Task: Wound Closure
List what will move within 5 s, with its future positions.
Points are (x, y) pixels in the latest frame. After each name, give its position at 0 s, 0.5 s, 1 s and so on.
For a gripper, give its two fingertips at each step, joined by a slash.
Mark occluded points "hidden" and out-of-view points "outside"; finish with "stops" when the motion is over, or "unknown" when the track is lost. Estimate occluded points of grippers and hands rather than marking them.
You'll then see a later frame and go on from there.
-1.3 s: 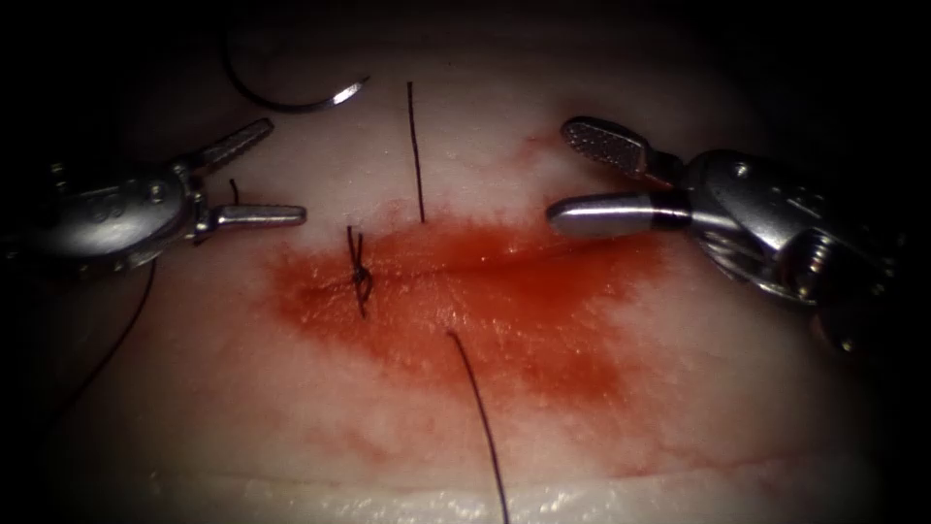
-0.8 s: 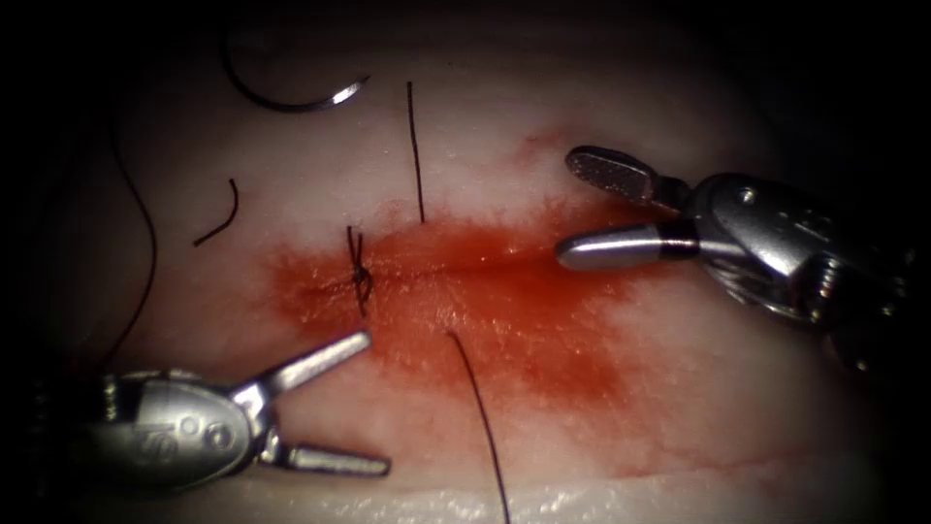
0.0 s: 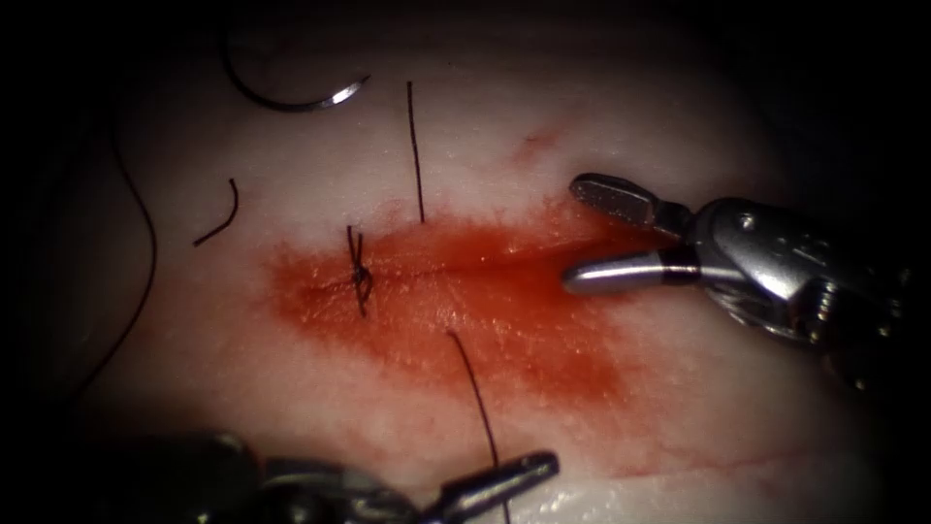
black suture thread: (454, 338) (450, 332) (446, 326) (442, 320) (465, 308) (486, 297) (500, 291) (506, 291) (448, 277) (380, 211) (375, 208)
left gripper: (556, 461)/(531, 522) (533, 414)/(516, 465) (510, 367)/(501, 406) (487, 320)/(486, 346) (480, 320)/(469, 435) (481, 341)/(459, 509) (505, 436)/(474, 522) (488, 487)/(476, 522) (310, 383)/(311, 406) (119, 279)/(125, 306) (116, 287)/(121, 306)
right gripper: (572, 183)/(564, 279) (514, 196)/(513, 297) (455, 210)/(462, 315) (397, 223)/(410, 333) (429, 215)/(433, 275) (461, 205)/(458, 225) (490, 192)/(488, 211) (488, 193)/(485, 212) (484, 209)/(479, 281) (527, 188)/(512, 286) (519, 121)/(515, 137)

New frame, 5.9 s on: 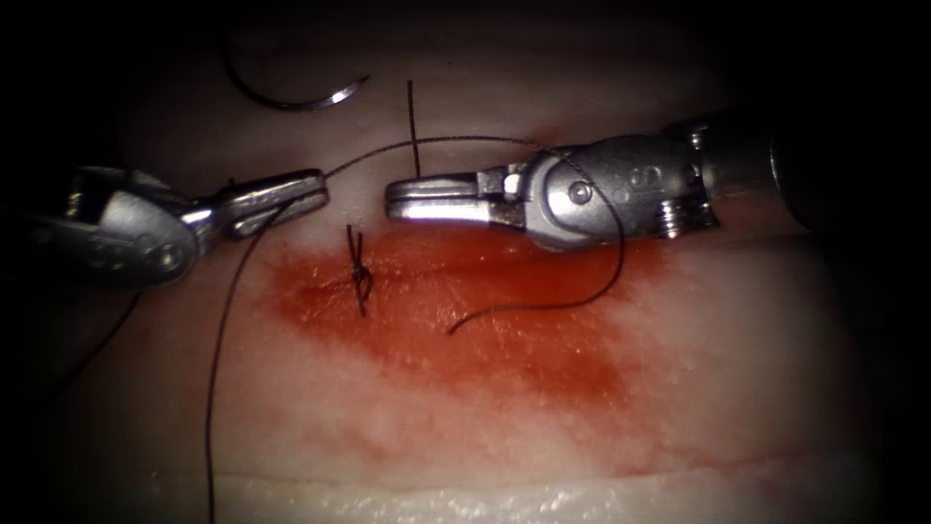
black suture thread: (407, 255) (422, 269) (433, 284) (378, 266) (368, 266) (383, 283) (402, 296) (395, 272) (379, 252) (375, 254) (372, 253)
left gripper: (323, 178)/(327, 198) (372, 265)/(375, 287) (422, 360)/(428, 381) (412, 180)/(417, 205) (402, 162)/(404, 182) (402, 242)/(401, 259) (418, 313)/(417, 331) (435, 258)/(434, 277) (432, 227)/(432, 245) (424, 231)/(424, 249) (421, 177)/(422, 195)
right gripper: (387, 191)/(387, 210) (367, 170)/(362, 237) (399, 131)/(393, 231) (377, 185)/(379, 282) (373, 209)/(372, 307) (378, 218)/(373, 306) (396, 190)/(382, 267) (419, 130)/(386, 210) (413, 112)/(364, 172) (399, 121)/(360, 157) (407, 170)/(381, 191)

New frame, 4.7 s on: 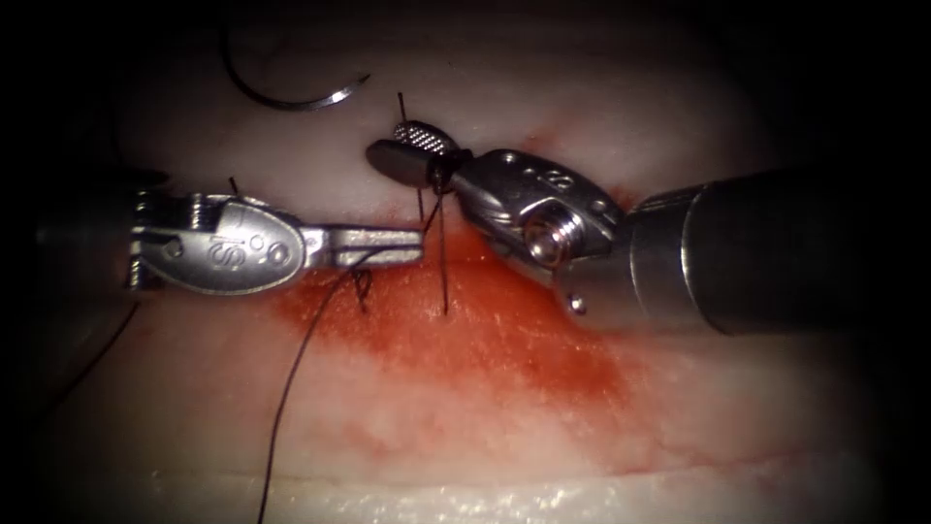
black suture thread: (375, 258) (369, 250) (363, 243) (362, 242) (363, 244) (364, 245) (371, 245) (374, 245) (373, 258) (371, 271) (376, 293)
left gripper: (422, 236)/(422, 255) (421, 138)/(422, 155) (421, 41)/(422, 56) outside outside outside outside outside outside (359, 236)/(356, 262) (352, 286)/(349, 313)
right gripper: (397, 127)/(368, 151) (413, 198)/(390, 218) (429, 270)/(413, 285) (444, 329)/(430, 342) (458, 380)/(443, 393) (441, 391)/(424, 406) (433, 400)/(415, 415) (429, 403)/(410, 419) (433, 334)/(403, 383) (436, 265)/(396, 348) (370, 241)/(353, 279)

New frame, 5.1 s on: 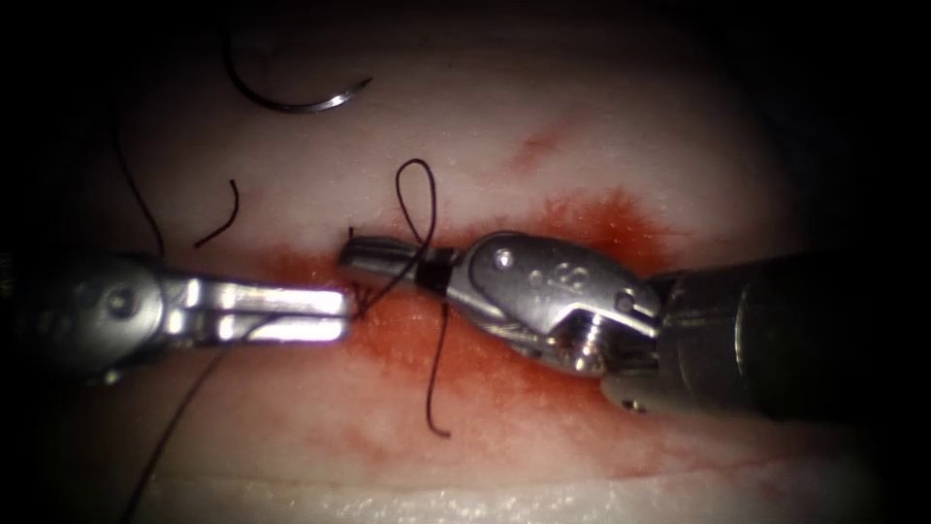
black suture thread: (378, 298) (390, 306) (393, 298) (397, 301) (403, 310) (400, 321) (400, 329) (400, 332) (396, 342) (400, 357) (425, 342)
left gripper: (349, 303)/(346, 330) (358, 325)/(356, 348) (361, 291)/(361, 310) (373, 271)/(373, 290) (384, 279)/(384, 298) (384, 286)/(384, 305) (384, 293)/(384, 311) (381, 298)/(381, 316) (365, 349)/(364, 368) (348, 477)/(345, 499) outside
right gripper: (348, 242)/(340, 261) (321, 201)/(319, 221) (339, 224)/(342, 245) (373, 312)/(379, 331) (388, 368)/(405, 386) (388, 398)/(426, 432) (387, 411)/(460, 469) (395, 416)/(437, 452) (413, 376)/(426, 390) (433, 284)/(444, 300) (420, 192)/(432, 210)

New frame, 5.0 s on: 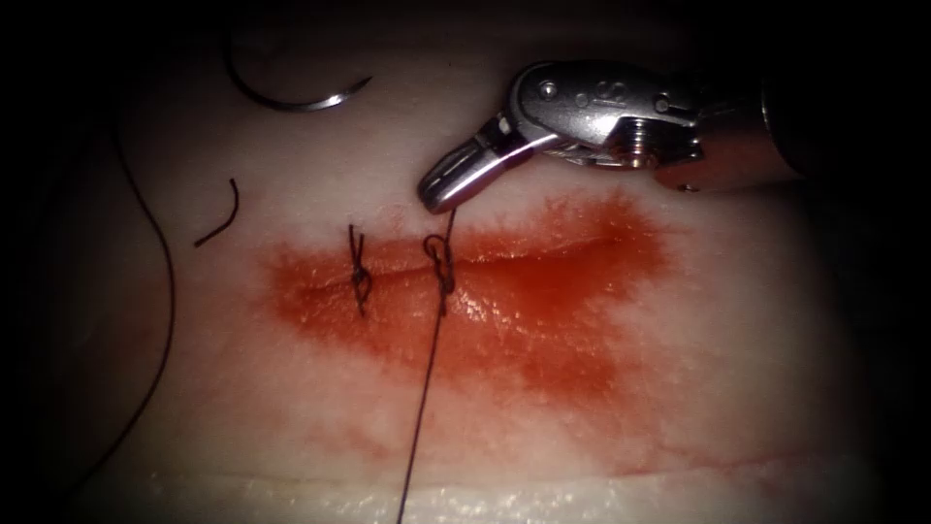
black suture thread: (425, 342) (431, 330) (436, 325) (431, 323) (407, 335) (392, 304) (386, 287) (381, 284) (375, 284) (381, 277) (378, 269)
left gripper: outside outside outside outside (435, 355)/(432, 387) (446, 199)/(445, 225) (434, 144)/(433, 166) (407, 188)/(406, 207) (393, 274)/(393, 291) (417, 262)/(417, 279) (417, 236)/(417, 254)
right gripper: (420, 192)/(432, 210) (397, 168)/(407, 187) (397, 150)/(403, 169) (388, 98)/(409, 188) (477, 124)/(498, 220) (427, 219)/(433, 260) (376, 254)/(375, 277) (345, 258)/(340, 278) (370, 163)/(364, 182) (394, 156)/(381, 178) (415, 142)/(379, 171)

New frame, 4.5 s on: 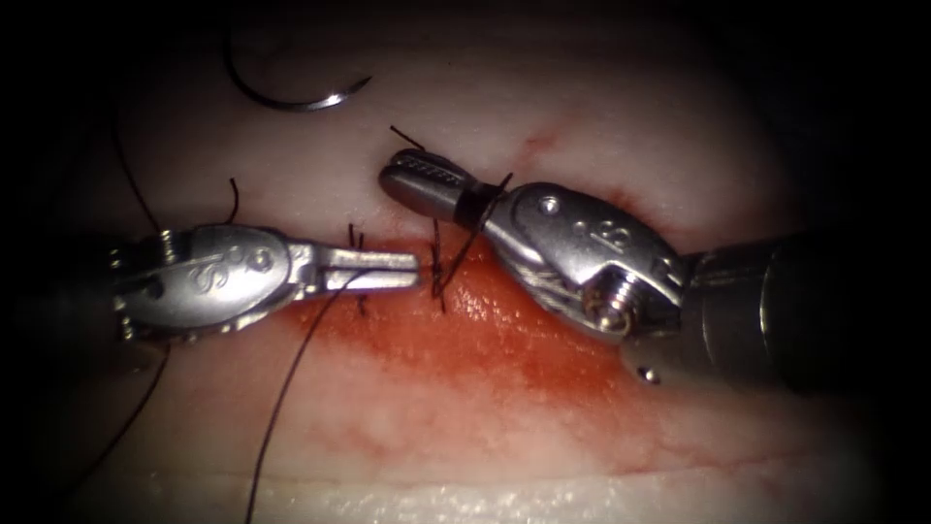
black suture thread: (381, 277) (378, 269) (375, 262) (371, 254) (367, 246) (361, 237) (361, 226) (361, 230) (362, 230) (365, 231) (356, 238)
left gripper: (417, 262)/(417, 279) (417, 236)/(417, 254) (417, 210)/(417, 229) (402, 182)/(402, 200) (387, 155)/(387, 172) (375, 112)/(377, 130) (407, 22)/(407, 38) outside outside outside outside
right gripper: (394, 156)/(381, 178) (415, 142)/(379, 171) (436, 128)/(377, 164) (433, 147)/(390, 176) (430, 165)/(403, 187) (428, 194)/(413, 208) (442, 272)/(431, 293) (438, 336)/(425, 352) (440, 332)/(426, 348) (450, 333)/(434, 354) (468, 338)/(442, 374)

